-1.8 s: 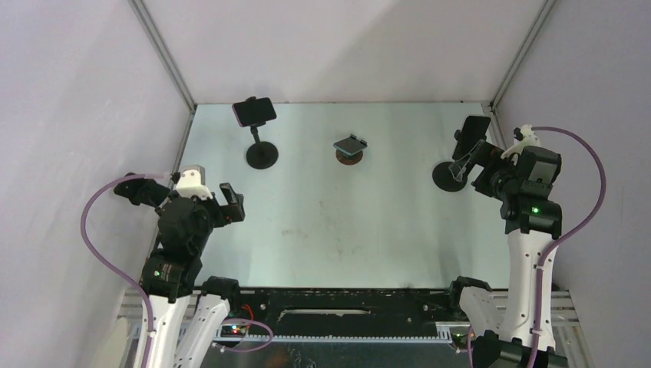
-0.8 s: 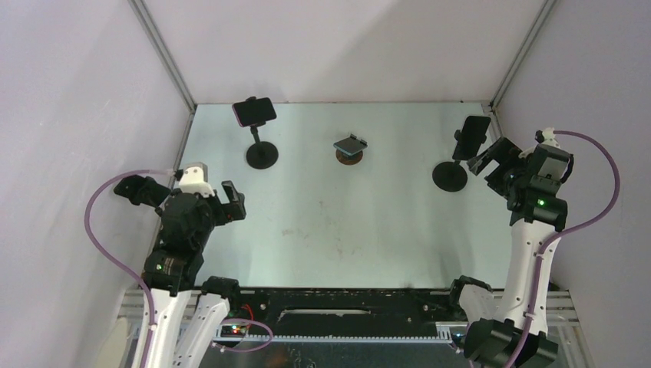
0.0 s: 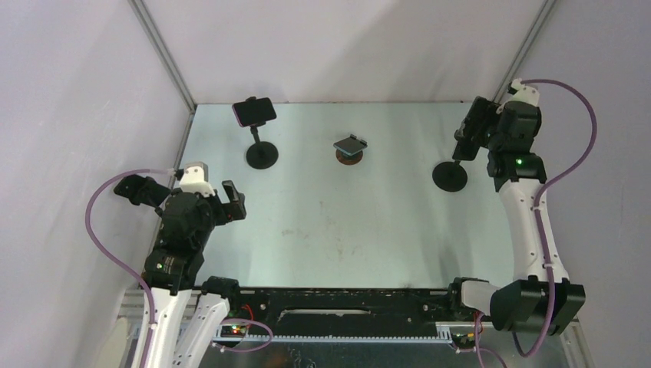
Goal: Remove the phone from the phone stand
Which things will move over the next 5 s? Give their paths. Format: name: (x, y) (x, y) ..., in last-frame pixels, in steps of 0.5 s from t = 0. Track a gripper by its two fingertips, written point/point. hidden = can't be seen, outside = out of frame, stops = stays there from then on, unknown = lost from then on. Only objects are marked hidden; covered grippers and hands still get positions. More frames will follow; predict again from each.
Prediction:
black smartphone: (471, 137) (471, 137) (468, 138) (450, 141) (433, 144) (391, 163) (347, 213) (334, 228) (334, 220) (335, 215) (335, 215)
black round-base phone stand: (452, 167) (452, 167) (449, 167) (434, 169) (419, 172) (384, 185) (347, 228) (337, 243) stops
robot's right gripper: (465, 122)/(497, 132) (466, 123)/(498, 132) (457, 124)/(487, 130) (459, 123)/(483, 126) (438, 125)/(461, 125) (378, 149)/(399, 137) (324, 222)/(334, 198) (315, 234)/(326, 204) (319, 229)/(331, 197) (328, 220)/(334, 186) (330, 219)/(329, 185)

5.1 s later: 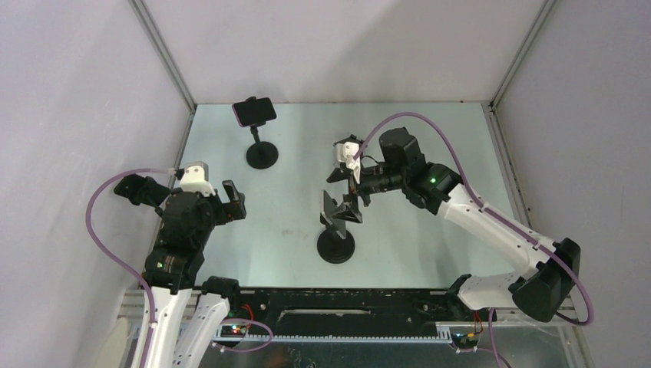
black smartphone: (335, 215) (335, 215) (335, 215) (335, 214) (335, 213) (335, 212) (339, 217) (350, 223) (358, 224) stops
black round-base phone stand: (336, 240) (336, 240) (336, 240) (336, 240) (335, 238) (335, 238) (340, 243) (349, 249) stops
robot's left gripper: (210, 199)/(242, 194) (211, 199)/(242, 194) (211, 199)/(242, 194) (211, 199)/(242, 194) (211, 199)/(242, 194) (211, 199)/(242, 194) (210, 199)/(242, 194) (211, 189)/(241, 183) (227, 185)/(255, 183) (275, 201)/(296, 215) (326, 221)/(342, 248)
robot's right gripper: (327, 216)/(327, 182) (320, 214)/(321, 181) (320, 217)/(320, 188) (320, 219)/(321, 195) (321, 219)/(323, 191) (320, 218)/(323, 194) (325, 221)/(328, 197) (338, 232)/(342, 207) (345, 232)/(351, 206) (347, 230)/(352, 204) (351, 239)/(351, 212)

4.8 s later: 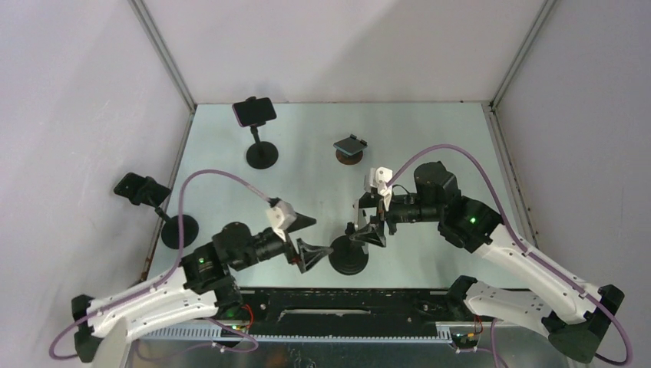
black smartphone: (361, 223) (361, 226) (361, 229) (361, 232) (361, 235) (361, 239) (361, 242) (361, 245) (361, 248) stops
black round-base phone stand: (349, 250) (350, 252) (351, 254) (352, 256) (354, 259) (355, 261) (356, 263) (357, 265) stops
robot's left gripper: (317, 220)/(333, 246) (332, 216)/(347, 245) (343, 227)/(353, 256) (349, 236)/(355, 259) (349, 238)/(356, 264) (349, 240)/(355, 265) (348, 237)/(355, 263) (348, 236)/(357, 263) (349, 235)/(358, 261) (353, 240)/(360, 262) (359, 251)/(361, 260)
robot's right gripper: (350, 235)/(352, 207) (352, 246)/(350, 218) (350, 248)/(347, 220) (348, 254)/(343, 226) (345, 254)/(341, 227) (346, 259)/(339, 232) (344, 261)/(337, 234) (346, 262)/(339, 235) (350, 265)/(343, 238) stops

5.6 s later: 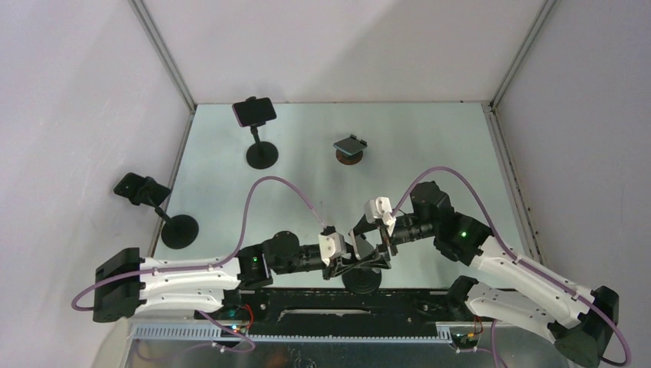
black smartphone: (364, 250) (365, 250) (366, 250) (366, 249) (366, 247) (367, 247) (372, 250) (379, 250) (367, 249) (361, 251) (359, 252)
black round-base phone stand: (361, 269) (362, 269) (362, 269) (362, 269) (363, 268) (361, 267) (351, 264) (347, 265) stops

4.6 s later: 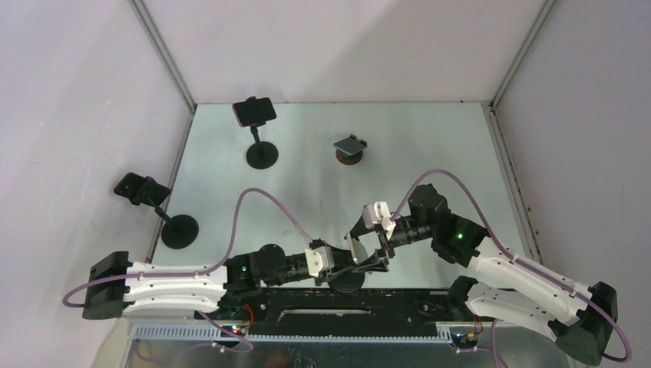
black smartphone: (360, 251) (358, 252) (357, 253) (356, 253) (355, 253) (354, 250) (353, 246) (350, 238) (347, 233) stops
robot's left gripper: (354, 256)/(356, 264) (355, 251)/(359, 270) (354, 249)/(359, 264) (354, 250)/(358, 265) (355, 248)/(359, 263) (357, 251)/(360, 261) (358, 250)/(361, 259) (355, 245)/(358, 254) (351, 240)/(354, 249) (349, 243)/(352, 251) (351, 249)/(352, 255)
robot's right gripper: (351, 268)/(344, 240) (349, 268)/(343, 240) (349, 271)/(341, 243) (348, 272)/(339, 244) (348, 272)/(339, 243) (348, 270)/(340, 241) (348, 259)/(341, 232) (344, 250)/(336, 225) (340, 243)/(330, 220) (344, 245)/(333, 221) (345, 250)/(335, 226)

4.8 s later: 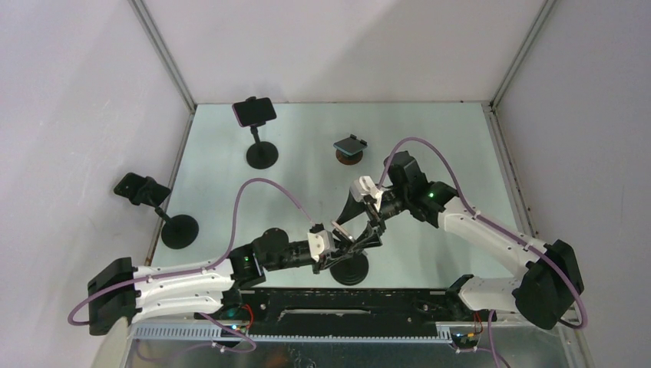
robot's left gripper: (351, 248)/(353, 255) (351, 252)/(353, 258) (351, 251)/(352, 255) (351, 248)/(351, 250) (351, 247)/(351, 247) (348, 242)/(348, 242) (349, 239)/(349, 239) (349, 238)/(349, 238) (342, 227)/(356, 248) (346, 229)/(353, 240) (353, 234)/(353, 234)
robot's right gripper: (347, 248)/(336, 225) (344, 252)/(336, 228) (344, 252)/(343, 226) (341, 247)/(346, 212) (341, 250)/(348, 215) (340, 242)/(355, 210) (339, 235)/(354, 212) (346, 222)/(348, 219) stops

